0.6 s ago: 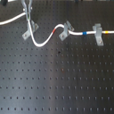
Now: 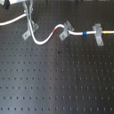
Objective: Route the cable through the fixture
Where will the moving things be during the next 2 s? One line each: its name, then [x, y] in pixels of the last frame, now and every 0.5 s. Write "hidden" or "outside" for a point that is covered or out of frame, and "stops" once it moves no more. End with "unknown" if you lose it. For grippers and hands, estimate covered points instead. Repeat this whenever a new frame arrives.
white cable with colored bands: [52, 34] [53, 30] [54, 28] [54, 29] [53, 31]

